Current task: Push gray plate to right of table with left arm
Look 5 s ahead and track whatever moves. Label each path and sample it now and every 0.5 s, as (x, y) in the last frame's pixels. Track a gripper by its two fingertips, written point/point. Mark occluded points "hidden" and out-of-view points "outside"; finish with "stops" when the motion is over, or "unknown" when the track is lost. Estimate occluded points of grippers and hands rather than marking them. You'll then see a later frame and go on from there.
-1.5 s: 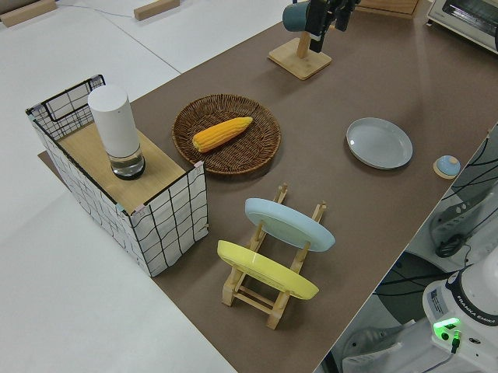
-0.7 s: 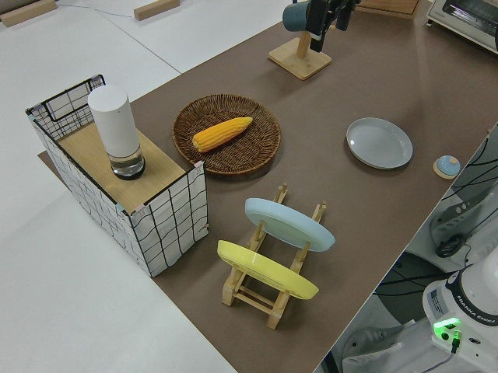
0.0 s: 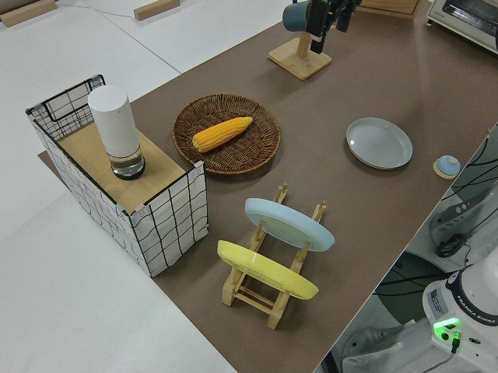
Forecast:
black robot gripper: (317, 52)/(342, 31) (322, 83)/(346, 61) (326, 113)/(349, 91) (337, 135)/(356, 113) (350, 152)/(366, 129) (356, 160)/(369, 139) (358, 166)/(370, 146) (360, 167)/(370, 151) (363, 165)/(369, 155) (366, 163)/(367, 159) (373, 158)/(374, 154)

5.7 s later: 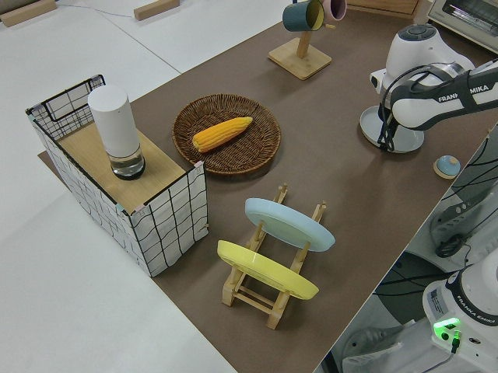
gray plate: (392, 129) (400, 120) (407, 111) (412, 106) (420, 101) (428, 95) (432, 91) (433, 88) stops
black robot gripper: (384, 151)/(385, 147) (393, 141)/(395, 137) (403, 131)/(404, 127) (408, 127)/(410, 123) (416, 122)/(418, 118) (425, 115)/(427, 111) (430, 111)/(432, 106) (431, 108)/(433, 103) (421, 104)/(426, 95) (405, 99)/(414, 85) (390, 94)/(402, 75)

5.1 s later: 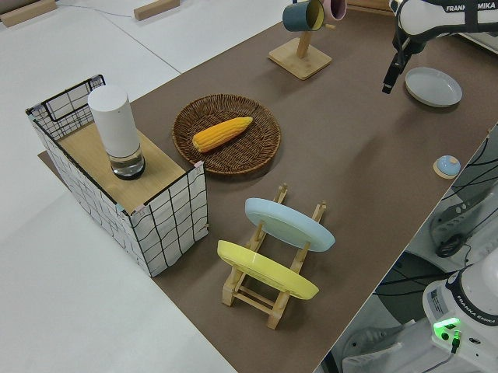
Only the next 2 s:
black robot gripper: (386, 92)/(399, 72) (352, 103)/(371, 80) (347, 96)/(368, 72) (343, 87)/(366, 62) (340, 80)/(365, 54)

